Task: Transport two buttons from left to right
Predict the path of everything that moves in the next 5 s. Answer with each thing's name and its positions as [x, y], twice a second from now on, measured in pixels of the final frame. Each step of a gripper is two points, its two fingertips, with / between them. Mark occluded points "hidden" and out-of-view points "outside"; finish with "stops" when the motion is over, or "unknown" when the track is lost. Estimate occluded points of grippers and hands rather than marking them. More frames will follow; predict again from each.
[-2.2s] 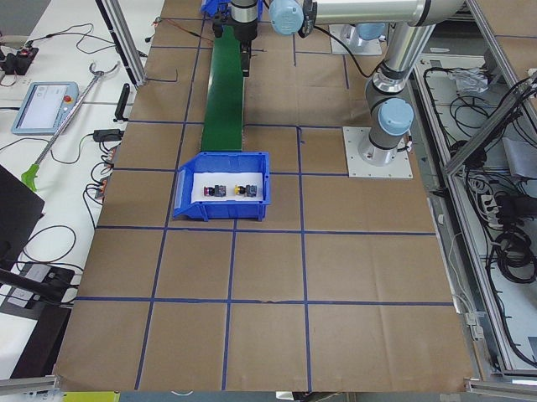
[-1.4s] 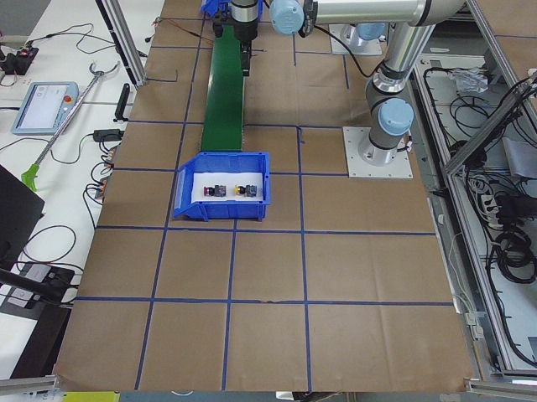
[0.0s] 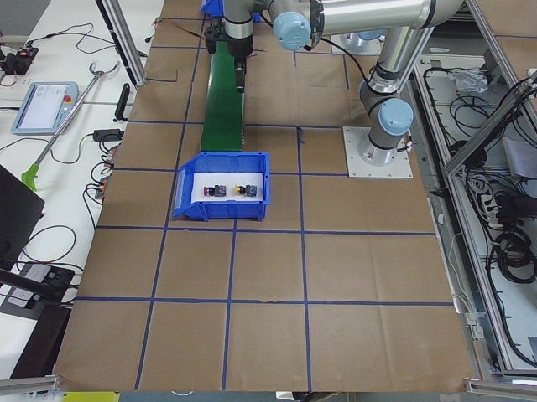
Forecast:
yellow push button: [246, 191] [246, 191] [246, 191] [246, 191] [246, 191] [246, 191] [246, 191] [245, 190] [242, 189] [240, 187] [233, 165]
robot's left gripper: [241, 97]/[242, 78] [246, 140]/[246, 118] [256, 170]/[256, 146] [258, 183]/[258, 161] [250, 186]/[252, 164] [248, 195]/[250, 174] [250, 198]/[252, 178] [251, 201]/[252, 181] [249, 199]/[250, 187] [244, 193]/[244, 184] [245, 175]/[245, 166]

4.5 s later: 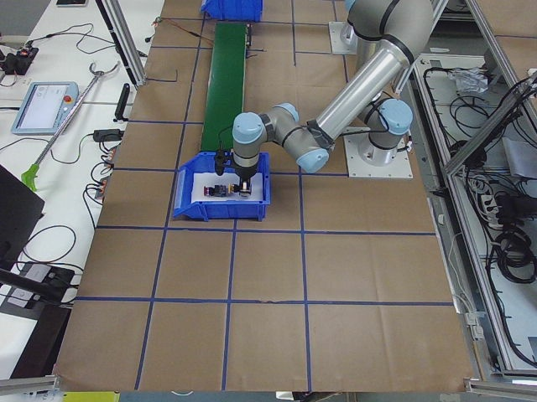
yellow push button: [240, 188] [234, 166] [227, 144] [223, 128] [220, 115] [218, 111] [219, 115] [220, 120] [220, 116] [220, 112] hidden
robot's left gripper: [244, 194]/[244, 185] [245, 176]/[245, 166] [236, 158]/[237, 148] [225, 130]/[227, 121] [224, 115]/[225, 107] [220, 123]/[221, 115] [222, 127]/[223, 120] [218, 125]/[219, 109] [218, 109]/[220, 91] [217, 105]/[219, 87] [215, 135]/[217, 114]

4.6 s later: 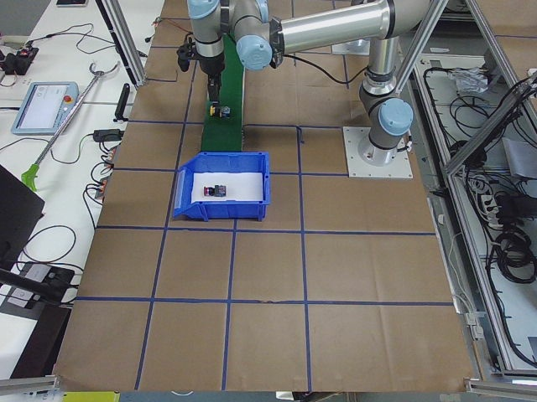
yellow push button: [220, 111] hidden hidden hidden hidden hidden [223, 87] [223, 83] hidden hidden hidden
red push button: [215, 191] [215, 191] [215, 191] [215, 191] [215, 191] [215, 191] [215, 191] [214, 190] [216, 177] [219, 160] [220, 143]
robot's left gripper: [216, 110]/[218, 91] [216, 143]/[218, 122] [213, 168]/[216, 146] [204, 183]/[207, 161] [205, 193]/[208, 171] [212, 198]/[214, 177] [213, 199]/[215, 181] [211, 194]/[212, 187] [209, 188]/[210, 180] [215, 165]/[216, 157] [219, 148]/[220, 140]

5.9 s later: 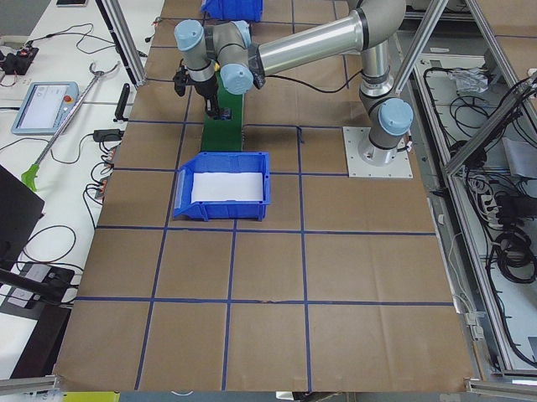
yellow push button: [224, 67] hidden hidden hidden hidden hidden [226, 48] [226, 45] [227, 43] hidden hidden
red push button: [220, 113] [220, 123] [221, 130] [221, 130] [221, 125] [222, 121] [222, 116] [223, 112] [223, 107] [224, 104] [224, 100]
robot's left gripper: [217, 118]/[217, 111] [218, 127]/[218, 121] [218, 134]/[219, 128] [212, 133]/[213, 118] [217, 109]/[218, 91] [240, 77]/[241, 59] [252, 74]/[252, 57] stops
robot's right gripper: outside outside outside outside [267, 3]/outside [247, 8]/outside [233, 18]/[235, 7] [229, 31]/[231, 22] [228, 41]/[231, 31] [227, 45]/[229, 38] [227, 39]/[228, 33]

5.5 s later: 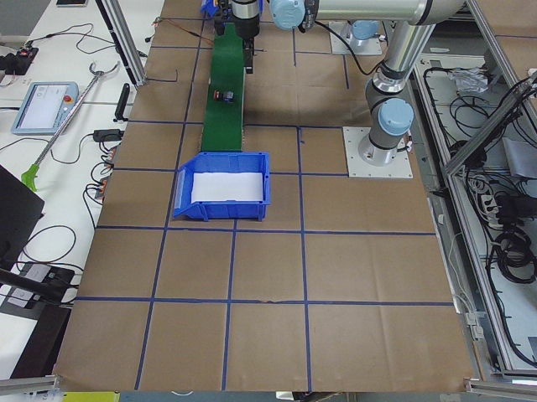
red push button: [224, 96] [224, 93] [224, 89] [225, 85] [225, 82] [225, 78] [226, 75] [226, 71] [226, 67] [227, 63] [227, 61]
robot's right gripper: [224, 13]/[224, 7] outside outside outside [248, 2]/outside [249, 5]/outside outside outside outside outside outside

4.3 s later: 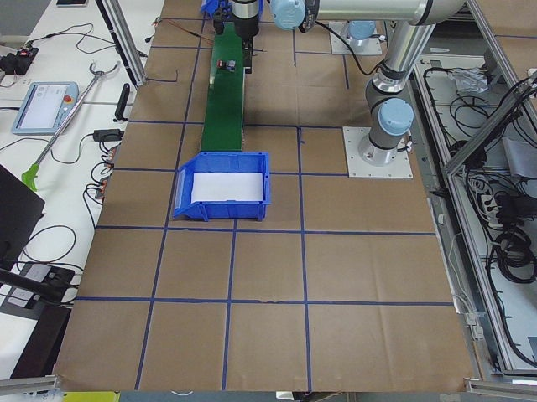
red push button: [227, 64] [227, 61] [227, 58] [227, 55] [227, 52] [227, 49] [228, 46] [228, 43] [228, 40] [228, 37] hidden
robot's right gripper: outside outside [240, 1]/outside [236, 11]/outside [235, 20]/[238, 9] [230, 28]/[233, 17] [228, 33]/[231, 23] [225, 39]/[229, 30] [227, 44]/[230, 35] [231, 43]/[233, 38] [232, 16]/[233, 11]

